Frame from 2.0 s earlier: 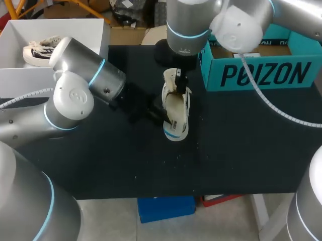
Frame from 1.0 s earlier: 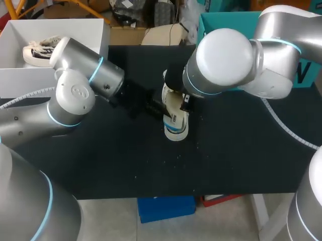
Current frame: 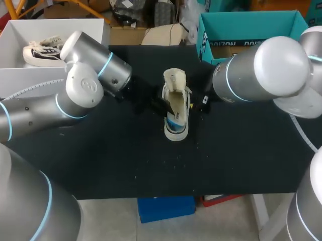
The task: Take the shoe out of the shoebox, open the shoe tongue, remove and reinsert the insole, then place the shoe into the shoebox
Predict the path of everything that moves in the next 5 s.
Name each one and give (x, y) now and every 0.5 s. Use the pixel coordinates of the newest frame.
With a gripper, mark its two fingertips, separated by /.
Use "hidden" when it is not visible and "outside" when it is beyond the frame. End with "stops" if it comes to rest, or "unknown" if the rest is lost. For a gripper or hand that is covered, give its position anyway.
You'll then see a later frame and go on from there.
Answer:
robot's left gripper: (174, 114)/(173, 116) (180, 107)/(170, 117) (177, 115)/(169, 124) (169, 119)/(168, 120) (173, 114)/(172, 115) (177, 121)/(176, 122) (182, 117)/(169, 123) (171, 114)/(171, 114) (175, 123)/(175, 123) (181, 123)/(181, 123) (163, 84)/(163, 84)

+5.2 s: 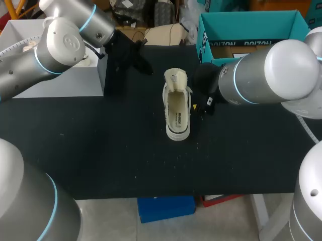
robot's left gripper: (154, 73)/(154, 73) (157, 65)/(157, 65) (177, 73)/(177, 73) (173, 82)/(173, 82) (174, 84)/(174, 84) (182, 86)/(182, 86) (180, 97)/(180, 97) (184, 88)/(184, 88) (168, 91)/(162, 91) (170, 103)/(161, 104) (169, 107)/(159, 109)

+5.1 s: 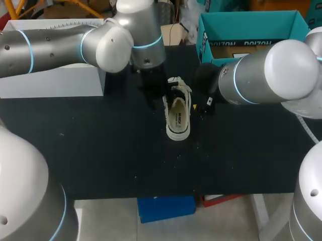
robot's left gripper: (170, 109)/(159, 110) (179, 92)/(157, 101) (168, 83)/(147, 97) (161, 77)/(143, 95) (152, 75)/(142, 95) (143, 77)/(137, 95) (133, 81)/(128, 99) stops
robot's right gripper: (196, 105)/(207, 80) (196, 105)/(207, 80) (196, 105)/(207, 80) (196, 105)/(207, 80) (196, 105)/(207, 80) (196, 105)/(207, 80) (196, 105)/(207, 80) (196, 105)/(207, 80) (196, 105)/(207, 80) (196, 105)/(207, 80) (189, 96)/(207, 77)

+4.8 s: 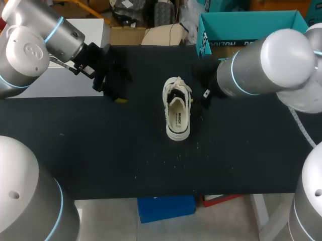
black and cream canvas shoe: (177, 107) (177, 107) (177, 107) (177, 107) (177, 107) (177, 107) (181, 107) (193, 94) (210, 72) (227, 52) (244, 42)
cream insole with blue heel: (177, 108) (177, 108) (177, 108) (177, 108) (177, 108) (177, 108) (181, 108) (193, 95) (211, 74) (229, 55) (246, 45)
robot's right gripper: (194, 101)/(209, 78) (180, 92)/(203, 79) (180, 89)/(195, 88) (182, 94)/(194, 94) (186, 99)/(197, 99) (184, 105)/(195, 105) (187, 106)/(188, 106) (204, 80)/(205, 80) (223, 48)/(223, 48) (229, 41)/(229, 41) (253, 20)/(253, 19)

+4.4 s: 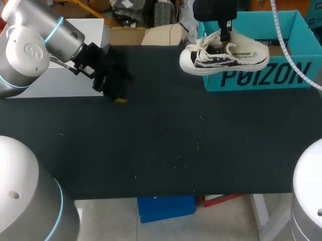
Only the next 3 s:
black and cream canvas shoe: (224, 54) (241, 44) (258, 34) (256, 48) (253, 61) stops
cream insole with blue heel: (225, 57) (242, 47) (259, 37) (256, 51) (253, 63) stops
robot's right gripper: (225, 45)/(225, 45) (248, 22)/(248, 21) (259, 24)/(259, 24) (255, 43)/(255, 43) (254, 57)/(253, 57) (258, 51)/(256, 44) (255, 36)/(252, 22)

